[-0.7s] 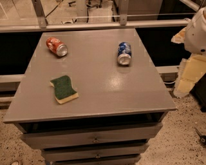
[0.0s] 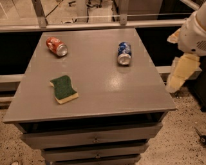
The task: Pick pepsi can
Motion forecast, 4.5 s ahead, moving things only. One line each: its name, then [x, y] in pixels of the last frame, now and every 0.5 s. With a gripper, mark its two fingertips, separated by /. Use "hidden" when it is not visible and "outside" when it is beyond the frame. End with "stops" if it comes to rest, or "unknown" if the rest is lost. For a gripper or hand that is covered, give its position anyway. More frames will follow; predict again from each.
blue pepsi can: [125, 53] [125, 53] [125, 53] [125, 53] [125, 53] [125, 53] [123, 54] [122, 53] [121, 46] [117, 41]
robot gripper: [170, 90]/[168, 40] [153, 80]/[158, 39] [135, 70]/[148, 37] [121, 61]/[139, 36] [112, 58]/[132, 37] [108, 57]/[129, 39] [109, 55]/[127, 43] [111, 52]/[125, 45] [112, 46]/[124, 40] [108, 41]/[119, 35]

